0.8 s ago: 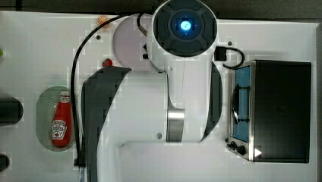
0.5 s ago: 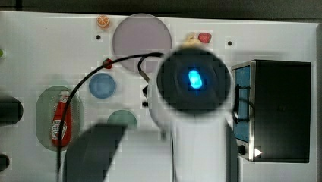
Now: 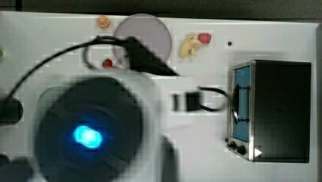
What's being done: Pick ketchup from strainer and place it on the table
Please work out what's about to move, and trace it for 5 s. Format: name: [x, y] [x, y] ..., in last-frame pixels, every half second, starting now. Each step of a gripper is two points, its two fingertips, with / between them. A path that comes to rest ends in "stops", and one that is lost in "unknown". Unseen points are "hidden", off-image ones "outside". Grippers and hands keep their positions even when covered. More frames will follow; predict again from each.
red ketchup bottle: hidden [62, 120] [62, 120] [62, 120] [62, 120] [64, 119] [64, 117] [66, 115] [56, 117] [65, 102] [107, 77]
gripper: [158, 108]/[127, 82] [102, 118]/[73, 105] [55, 131]/[25, 127] [49, 133]/[22, 135] [71, 136]/[48, 136] [76, 133]/[54, 132] [70, 131]/[55, 130] [71, 132]/[55, 131] [56, 136]/[39, 133] [64, 121]/[44, 118] [104, 93]/[85, 86]

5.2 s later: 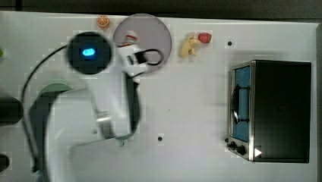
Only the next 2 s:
gripper: [127, 86]/[108, 78] [178, 86]/[161, 76] [186, 105]/[172, 96] [181, 111]/[166, 103] [182, 114]/[163, 103]

